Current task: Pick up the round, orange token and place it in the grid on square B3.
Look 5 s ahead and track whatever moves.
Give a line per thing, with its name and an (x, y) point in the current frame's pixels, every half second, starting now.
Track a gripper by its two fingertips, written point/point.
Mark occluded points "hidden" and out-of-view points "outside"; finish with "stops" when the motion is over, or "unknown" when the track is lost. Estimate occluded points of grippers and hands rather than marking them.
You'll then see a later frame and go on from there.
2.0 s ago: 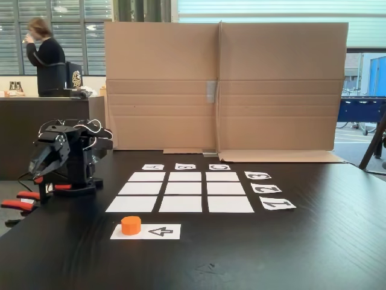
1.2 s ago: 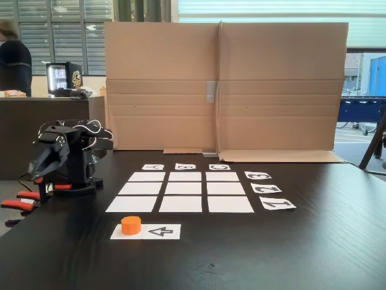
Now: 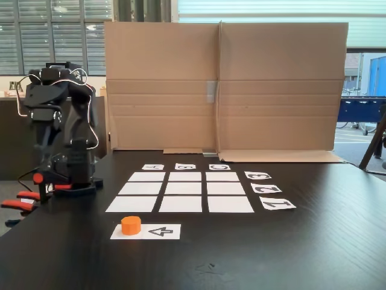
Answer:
round orange token: (131, 225) (131, 225) (131, 225) (131, 225) (131, 225) (131, 225) (131, 225) (131, 225) (130, 224) (135, 194) (167, 143)
gripper: (45, 170)/(42, 168) (77, 170)/(70, 167) (93, 180)/(90, 182) (105, 200)/(104, 208) (123, 202)/(126, 212) (129, 209)/(133, 222) (129, 218)/(134, 234) (129, 222)/(135, 238) (129, 228)/(131, 232) (132, 202)/(135, 203) (164, 152)/(170, 148)

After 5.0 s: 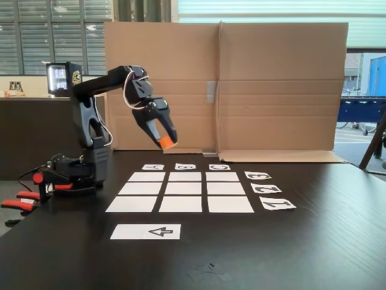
round orange token: (167, 143) (170, 124) (176, 139) (181, 157) (181, 168) (183, 174) stops
gripper: (164, 152)/(170, 148) (167, 131)/(174, 127) (173, 144)/(179, 141) (177, 163)/(184, 161) (176, 174)/(182, 172) (176, 175)/(194, 173) (176, 163)/(199, 152) (170, 143)/(186, 117) (96, 158)/(99, 125) (27, 179)/(27, 179) (27, 179)/(27, 179)

